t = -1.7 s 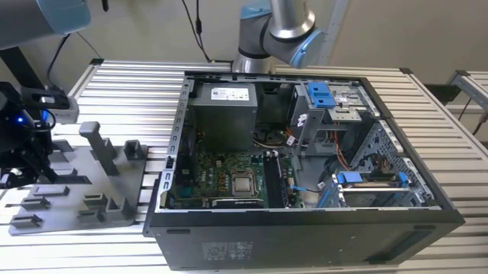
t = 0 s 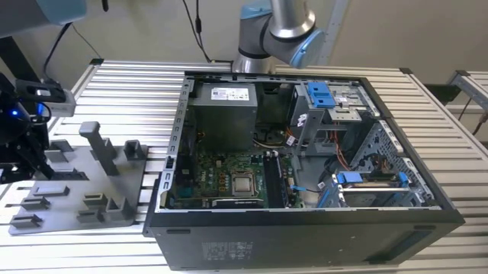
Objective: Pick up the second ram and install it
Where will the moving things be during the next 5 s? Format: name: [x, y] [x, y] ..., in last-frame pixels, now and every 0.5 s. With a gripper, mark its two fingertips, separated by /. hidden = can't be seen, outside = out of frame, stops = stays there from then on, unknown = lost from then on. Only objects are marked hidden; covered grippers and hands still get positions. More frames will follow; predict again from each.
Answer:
RAM stick: [49, 176] [48, 175] [47, 174] [45, 172] [43, 170] [42, 168] [40, 166] [39, 164] stops
gripper: [49, 177]/[48, 179] [48, 176]/[47, 178] [47, 175]/[46, 177] [45, 173]/[44, 175] [44, 172]/[43, 174] [42, 170]/[41, 172] [40, 167]/[39, 170] [39, 166]/[37, 168] stops

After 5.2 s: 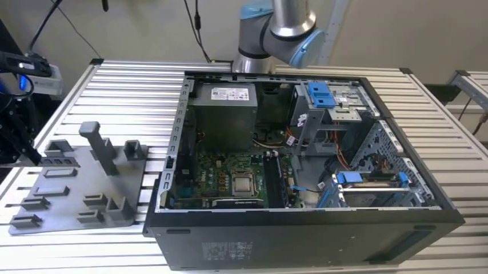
RAM stick: [37, 162] [34, 160] [32, 157] [29, 154] [20, 145] [12, 135] [5, 126] [1, 121] stops
gripper: [36, 163]/[35, 165] [35, 162]/[34, 164] [32, 159]/[31, 161] [28, 154]/[26, 156] [19, 144]/[17, 146] [9, 134]/[8, 136] [3, 127]/[2, 129] outside outside [0, 122]/outside [6, 122]/[4, 124]

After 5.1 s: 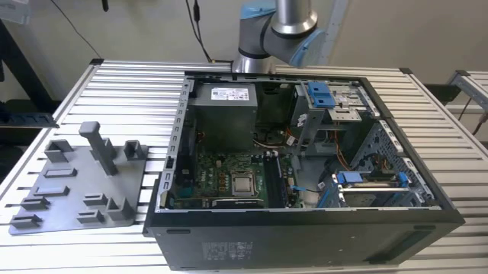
RAM stick: [5, 119] [12, 119] [20, 119] [33, 119] [44, 119] [56, 119] [68, 119] [80, 119] [92, 119] [105, 119] [118, 119]
gripper: [7, 122]/[5, 124] [16, 122]/[14, 124] [26, 122]/[24, 124] [37, 122]/[36, 124] [49, 121]/[48, 124] [62, 121]/[60, 123] [74, 121]/[73, 123] [86, 121]/[85, 123] [98, 121]/[97, 123] [111, 121]/[110, 123] [124, 121]/[124, 123]

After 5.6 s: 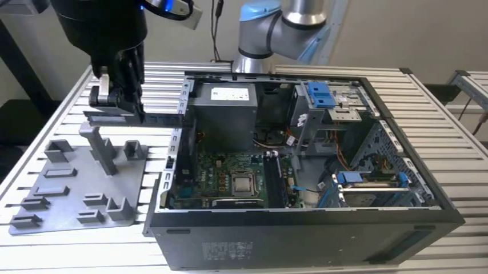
RAM stick: [134, 119] [148, 119] [162, 119] [181, 119] [196, 119] [210, 119] [223, 119] [238, 119] [255, 119] [270, 119] [285, 120]
gripper: [141, 120]/[141, 123] [156, 120]/[156, 122] [171, 120]/[171, 122] [186, 120]/[186, 122] [201, 120]/[201, 122] [216, 120]/[216, 122] [229, 120]/[230, 122] [244, 119]/[244, 122] [258, 119]/[259, 121] [273, 119]/[273, 121] [286, 119]/[287, 121]

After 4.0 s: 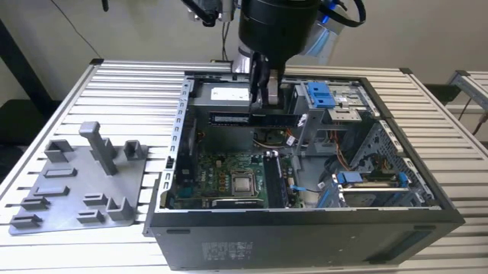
RAM stick: [255, 119] [270, 119] [285, 120] [297, 120] [304, 120] [305, 121] [305, 121] [305, 119] [303, 115] [302, 111] [300, 108]
gripper: [258, 119]/[259, 121] [273, 119]/[273, 121] [286, 119]/[287, 121] [298, 119]/[299, 121] [304, 119]/[305, 121] [305, 119]/[305, 121] [305, 119]/[305, 121] [304, 118]/[305, 120] [303, 113]/[303, 115] [301, 109]/[301, 111] [300, 107]/[301, 109]

